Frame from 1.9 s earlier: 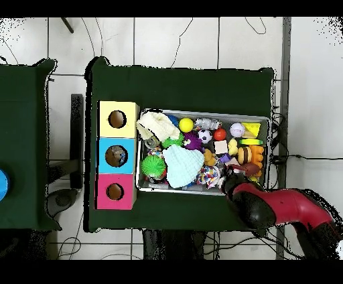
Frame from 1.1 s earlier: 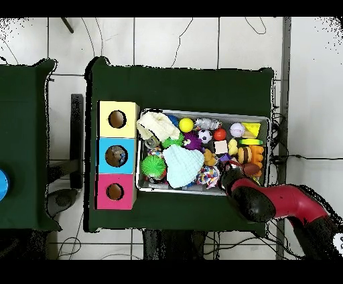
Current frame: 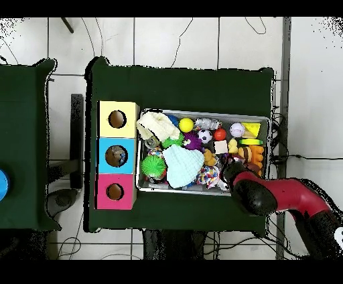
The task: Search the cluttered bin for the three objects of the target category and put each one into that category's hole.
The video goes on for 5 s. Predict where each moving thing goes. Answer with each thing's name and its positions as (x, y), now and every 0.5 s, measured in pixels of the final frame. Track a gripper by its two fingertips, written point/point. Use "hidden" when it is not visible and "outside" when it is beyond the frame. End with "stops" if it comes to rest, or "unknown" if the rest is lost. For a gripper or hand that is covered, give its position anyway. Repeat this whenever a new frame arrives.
gripper: (222, 157)/(222, 157) (226, 152)/(226, 152) (224, 152)/(224, 152) (228, 151)/(228, 151) (232, 152)/(232, 152) (236, 157)/(236, 157) (241, 167)/(241, 167) (242, 170)/(242, 170) (242, 171)/(242, 171) (242, 170)/(242, 170) (234, 175)/(234, 175)

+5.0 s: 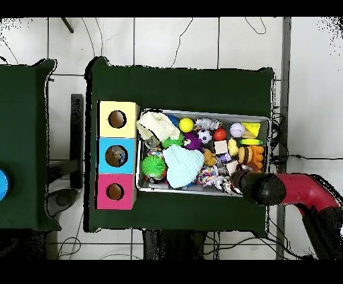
small soccer ball: (221, 183) (212, 183) (206, 183) stops
crumpled silvery object: (230, 185) (223, 184) (219, 183) (220, 183) (221, 183) (221, 183) (221, 183) (221, 183) hidden hidden hidden
gripper: (232, 175)/(232, 175) (223, 178)/(223, 178) (219, 179)/(219, 179) (220, 175)/(220, 175) (219, 168)/(219, 168) (218, 173)/(220, 163) (218, 172)/(220, 163) (213, 169)/(216, 160) (208, 167)/(210, 158) (208, 163)/(208, 153) (213, 158)/(213, 149)

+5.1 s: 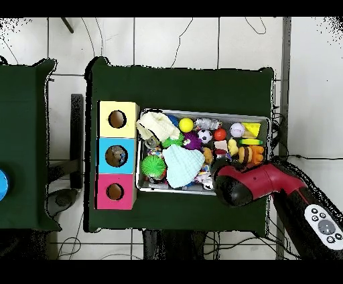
gripper: (215, 158)/(214, 149) (221, 156)/(221, 147) (224, 159)/(223, 149) (221, 162)/(222, 153) (222, 162)/(222, 153) (222, 162)/(222, 153) (225, 166)/(225, 156) (236, 167)/(238, 158) (234, 170)/(237, 161) (234, 170)/(237, 161) (228, 173)/(231, 163)

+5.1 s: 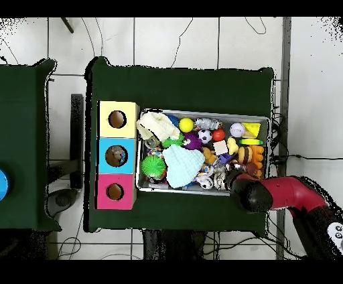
gripper: (228, 174)/(230, 164) (223, 178)/(224, 168) (222, 178)/(223, 167) (219, 175)/(220, 165) (215, 174)/(216, 164) (214, 174)/(215, 164) (217, 170)/(218, 160) (215, 165)/(216, 156) (206, 164)/(206, 155) (206, 164)/(206, 155) (209, 164)/(209, 155)

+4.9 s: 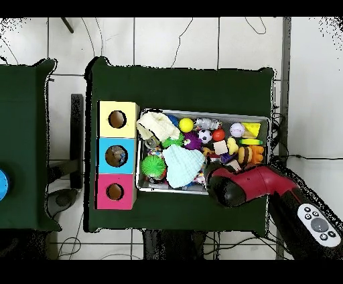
gripper: (208, 164)/(208, 155) (213, 164)/(213, 155) (215, 164)/(216, 155) (217, 164)/(217, 155) (220, 163)/(220, 154) (222, 164)/(221, 155) (226, 165)/(226, 156) (228, 171)/(228, 162) (229, 172)/(230, 162) (232, 173)/(234, 163) (231, 173)/(234, 163)

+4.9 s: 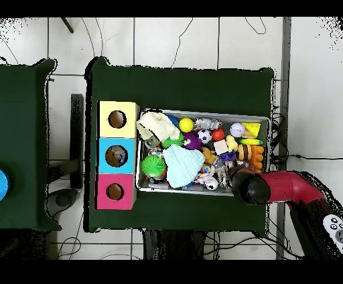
gripper: (232, 173)/(234, 163) (227, 174)/(230, 165) (222, 174)/(224, 164) (220, 173)/(222, 164) (220, 172)/(223, 163) (218, 169)/(221, 160) (214, 168)/(216, 159) (212, 169)/(213, 160) (213, 170)/(214, 160) (218, 171)/(218, 161) (219, 172)/(219, 162)

